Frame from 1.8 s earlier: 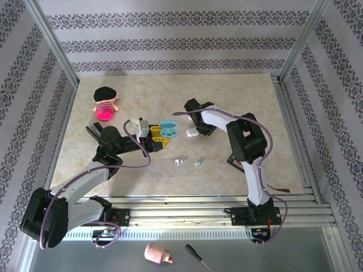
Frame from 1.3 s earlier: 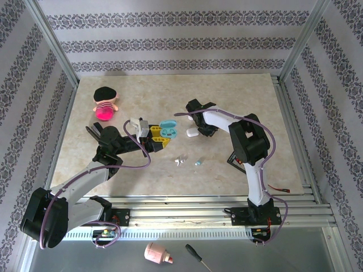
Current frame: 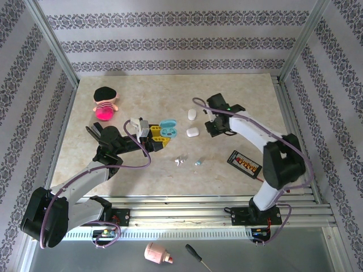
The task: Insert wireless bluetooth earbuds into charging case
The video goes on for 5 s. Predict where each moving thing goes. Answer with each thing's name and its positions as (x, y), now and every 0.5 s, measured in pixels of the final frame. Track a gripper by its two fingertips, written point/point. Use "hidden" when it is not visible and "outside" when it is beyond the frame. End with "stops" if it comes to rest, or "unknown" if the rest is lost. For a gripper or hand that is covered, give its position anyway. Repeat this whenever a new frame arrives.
light blue earbud: hidden (208, 141) (201, 141) (190, 139) (179, 135) (176, 135) (175, 136) (175, 136) (173, 136) stops
robot's right gripper: (212, 129)/(215, 128) (209, 139)/(211, 140) (205, 138)/(206, 139) (188, 136)/(190, 135) (178, 132)/(180, 132) (177, 133)/(178, 133) (177, 135)/(179, 134) (176, 135)/(178, 134) (175, 133)/(181, 131) (196, 139)/(204, 137) (194, 160)/(203, 162)

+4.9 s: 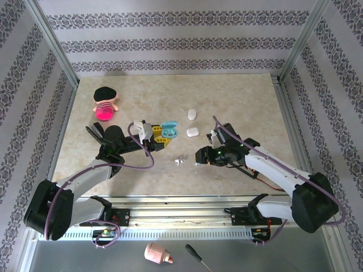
light blue charging case: (169, 130) (169, 131) (169, 131) (169, 131) (168, 131) (157, 124) (144, 117) stops
light blue earbud: (172, 134) (172, 134) (172, 135) (172, 135) (171, 134) (160, 127) (148, 120) stops
robot's left gripper: (168, 132)/(170, 138) (168, 133)/(170, 139) (168, 133)/(170, 139) (168, 133)/(170, 139) (168, 133)/(170, 140) (158, 127)/(160, 133) (142, 119)/(146, 123) stops
robot's right gripper: (195, 158)/(204, 160) (188, 163)/(196, 166) (189, 162)/(197, 165) (190, 159)/(199, 161) (188, 157)/(196, 158) (194, 159)/(201, 157) (190, 163)/(196, 159) (192, 162)/(196, 159) (193, 163)/(196, 160) (193, 162)/(195, 160) (194, 154)/(197, 152)

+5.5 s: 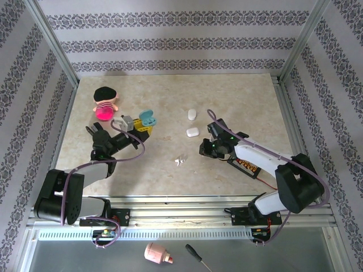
light blue charging case: (147, 118) (162, 121) (174, 123) (174, 122) (174, 120) (174, 120) (174, 120) (175, 120) (175, 122) (175, 121) (174, 117)
light blue earbud: (152, 121) (167, 124) (178, 126) hidden hidden hidden hidden hidden (179, 125) hidden hidden
robot's left gripper: (149, 122)/(152, 126) (168, 127)/(171, 133) (174, 125)/(177, 131) (174, 124)/(178, 129) (175, 122)/(178, 127) (175, 122)/(178, 127) (175, 122)/(178, 127) (175, 122)/(178, 127) (175, 123)/(178, 129) (173, 121)/(177, 127) (173, 116)/(176, 121)
robot's right gripper: (200, 150)/(202, 151) (196, 134)/(198, 135) (178, 118)/(180, 118) (171, 120)/(173, 120) (170, 120)/(172, 120) (173, 119)/(175, 119) (171, 120)/(174, 121) (173, 118)/(181, 118) (175, 108)/(188, 110) (175, 112)/(186, 115) (179, 107)/(184, 114)

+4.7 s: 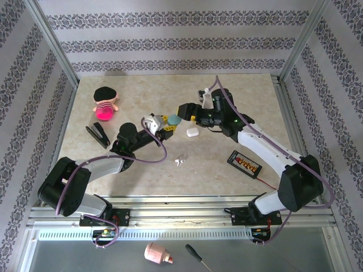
light blue charging case: (174, 120) (174, 114) (173, 113) (180, 115) (195, 118) (210, 122) (216, 125) stops
robot's left gripper: (173, 119)/(176, 125) (172, 114)/(176, 120) (172, 112)/(176, 117) (167, 110)/(179, 124) (169, 124)/(180, 141) (172, 127)/(183, 144) (171, 125)/(183, 141) (170, 117)/(185, 129) (187, 117)/(198, 131) (196, 119)/(204, 133) (193, 126)/(198, 137)
robot's right gripper: (177, 110)/(187, 114) (178, 103)/(179, 111) (175, 106)/(175, 111) (177, 110)/(178, 113) (199, 109)/(202, 111) (212, 117)/(215, 119) (219, 116)/(226, 121) (219, 113)/(232, 119) (219, 122)/(232, 127) (222, 126)/(235, 131) (223, 127)/(236, 132)

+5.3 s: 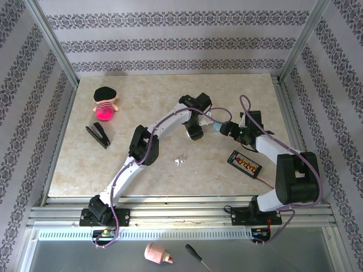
white rectangular charging case: (193, 132) hidden hidden hidden hidden (190, 117) (196, 115) (203, 116) (196, 124) (192, 129) (192, 130)
robot's left gripper: (193, 128)/(197, 137) (194, 128)/(197, 133) (186, 119)/(193, 121) (186, 125)/(190, 121) (187, 119)/(189, 113) (188, 119)/(190, 114) (185, 120)/(191, 109) (181, 107)/(196, 116) (193, 131)/(196, 147) (194, 135)/(194, 143) (195, 134)/(194, 139)
robot's right gripper: (223, 127)/(236, 132) (224, 125)/(237, 130) (219, 126)/(233, 123) (193, 134)/(207, 124) (187, 127)/(198, 119) (185, 119)/(190, 115) (192, 116)/(194, 114) (207, 118)/(208, 117) (197, 127)/(197, 124) (194, 132)/(194, 130) (193, 133)/(193, 131)

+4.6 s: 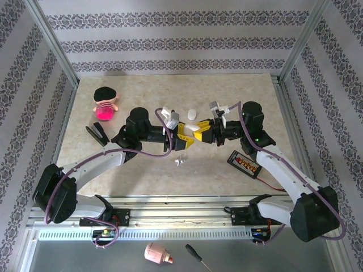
white rectangular charging case: (192, 130) (192, 130) (190, 133) (185, 137) (172, 134) (157, 130) (152, 128) (151, 128) stops
robot's left gripper: (194, 134)/(194, 141) (195, 133)/(194, 140) (194, 137)/(193, 141) (189, 142)/(189, 146) (176, 136)/(177, 140) (158, 131)/(160, 134) (152, 128)/(154, 131) (152, 129)/(154, 132) stops
robot's right gripper: (194, 133)/(193, 131) (193, 133)/(193, 131) (192, 136)/(191, 132) (191, 132)/(195, 120) (194, 125)/(202, 113) (183, 142)/(191, 140) (172, 159)/(179, 158) (175, 159)/(182, 158) (179, 155)/(187, 154) (182, 149)/(188, 147) (181, 153)/(186, 151)

